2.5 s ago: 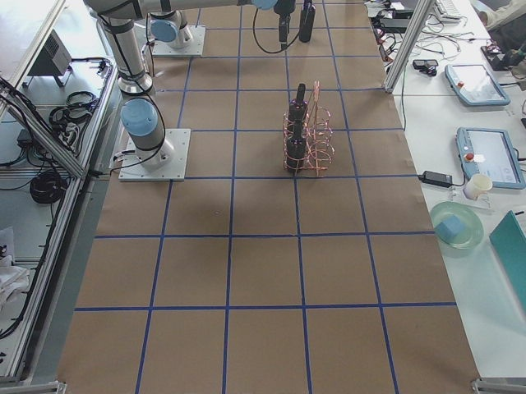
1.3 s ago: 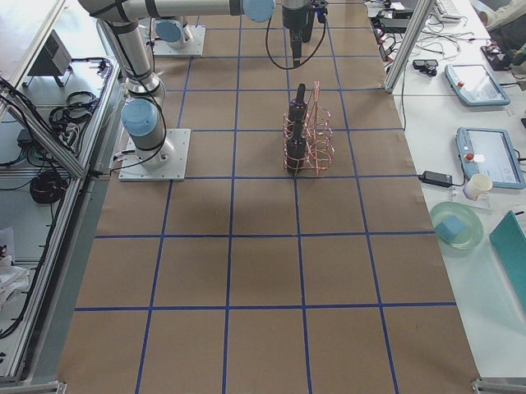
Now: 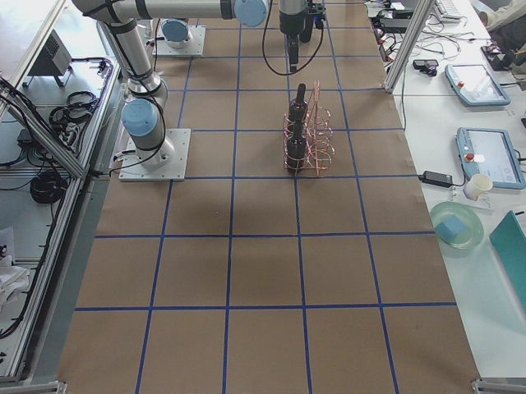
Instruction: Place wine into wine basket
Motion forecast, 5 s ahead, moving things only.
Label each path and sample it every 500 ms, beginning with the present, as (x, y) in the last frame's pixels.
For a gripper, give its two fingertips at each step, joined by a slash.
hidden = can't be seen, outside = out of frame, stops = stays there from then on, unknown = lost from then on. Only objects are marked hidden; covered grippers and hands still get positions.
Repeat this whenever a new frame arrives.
dark wine bottle: (307, 20) (307, 19) (307, 18) (300, 17) (279, 30) (268, 39) (262, 44) (261, 46) stops
robot's left gripper: outside/(311, 1) outside/(308, 3) outside outside (275, 8)/(276, 12) (263, 16)/(263, 20) (262, 18)/(263, 22) (262, 20)/(262, 24) (262, 16)/(263, 25) outside/(272, 8) outside

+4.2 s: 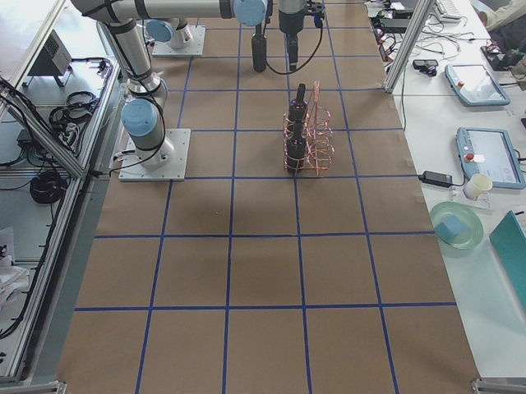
robot's left gripper: (264, 12)/(266, 22) outside outside outside stops
robot's right gripper: (291, 56)/(292, 72) (290, 56)/(291, 73) (290, 53)/(291, 69) (279, 30)/(277, 45) (264, 9)/(258, 22) (259, 12)/(253, 23) (260, 16)/(255, 28) (259, 21)/(255, 30) stops

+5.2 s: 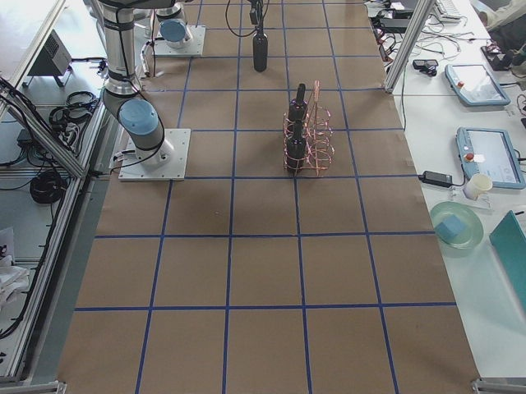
dark wine bottle: (261, 48) (261, 47) (261, 46) (261, 45) (262, 49) (266, 63) (274, 79) (288, 94) (297, 99) (300, 105) (300, 109)
robot's right gripper: (261, 21)/(258, 30) (261, 25)/(258, 32) (262, 24)/(261, 29) (262, 23)/(260, 28) (262, 24)/(261, 29) (267, 33)/(267, 38) (276, 52)/(276, 57) (291, 66)/(292, 72) (302, 73)/(303, 79) (303, 78)/(305, 84) (301, 83)/(303, 90)

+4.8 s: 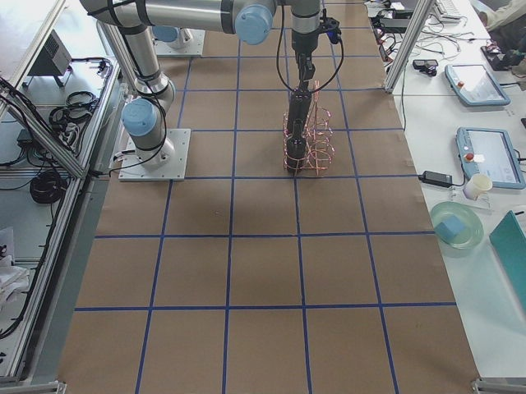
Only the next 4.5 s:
dark wine bottle: (300, 108) (300, 111) (300, 115) (300, 120) (300, 125) (300, 128) stops
robot's right gripper: (302, 81)/(304, 87) (300, 85)/(302, 91) (300, 89)/(303, 96) (302, 96)/(305, 102) (303, 103)/(305, 110) (302, 106)/(305, 113) (308, 85)/(313, 102) (300, 52)/(303, 68) (285, 35)/(285, 51) (282, 33)/(282, 49)

